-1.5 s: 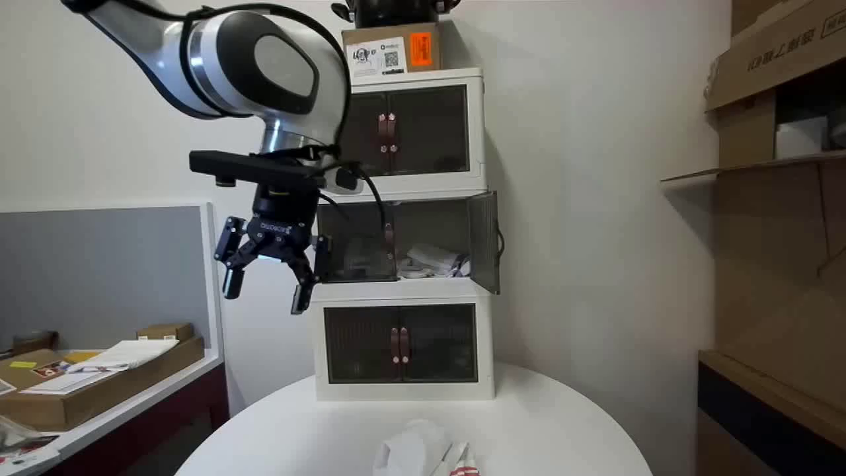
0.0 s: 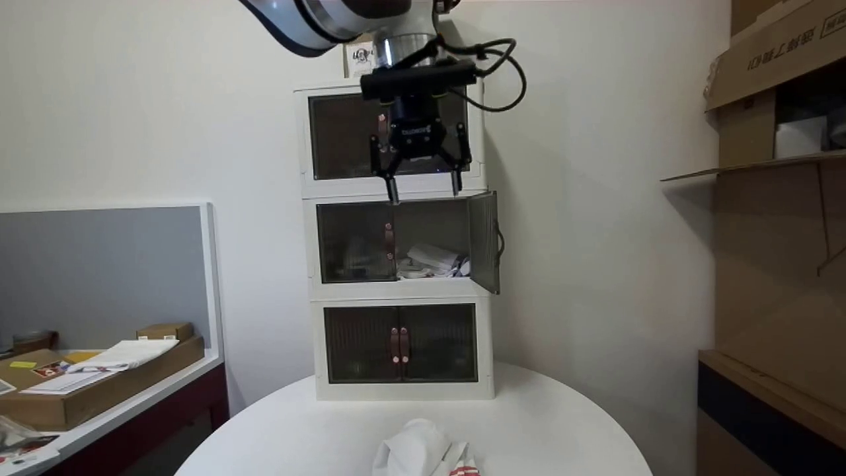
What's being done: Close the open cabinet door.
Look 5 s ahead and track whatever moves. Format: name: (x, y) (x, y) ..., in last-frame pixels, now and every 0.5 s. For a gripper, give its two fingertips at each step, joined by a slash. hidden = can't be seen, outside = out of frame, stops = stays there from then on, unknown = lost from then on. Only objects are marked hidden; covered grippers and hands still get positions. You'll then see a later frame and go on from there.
smoked translucent cabinet door: (485, 242) (485, 242) (485, 242) (485, 242) (473, 242) (450, 242) (438, 242) stops
gripper: (457, 195)/(402, 204) (493, 181)/(443, 191) (515, 193)/(470, 203) (511, 207)/(470, 215) (477, 219)/(439, 223) (449, 221)/(413, 224) (420, 232)/(385, 230) (416, 227)/(381, 228) (411, 228)/(377, 232) (404, 232)/(372, 237) (404, 233)/(371, 239)

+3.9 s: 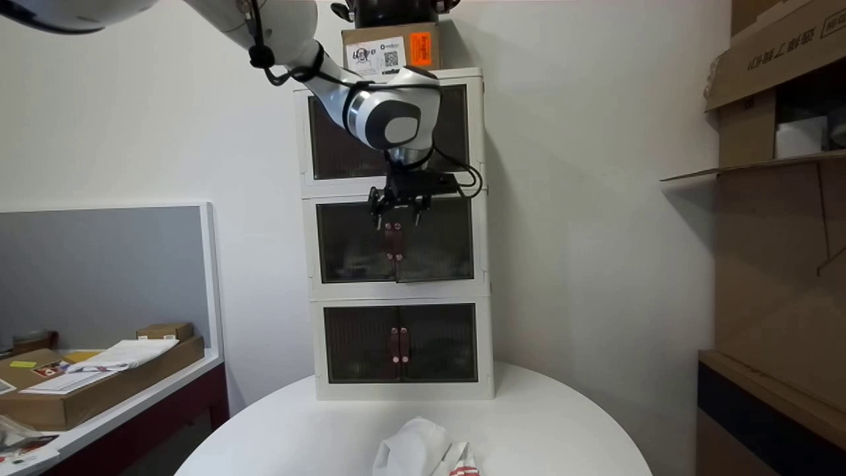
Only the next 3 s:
gripper: (414, 226)/(380, 230) (404, 232)/(371, 237) (404, 232)/(372, 238) (409, 243)/(373, 242) (413, 239)/(370, 235) (376, 270)/(330, 265) (367, 275)/(318, 280)

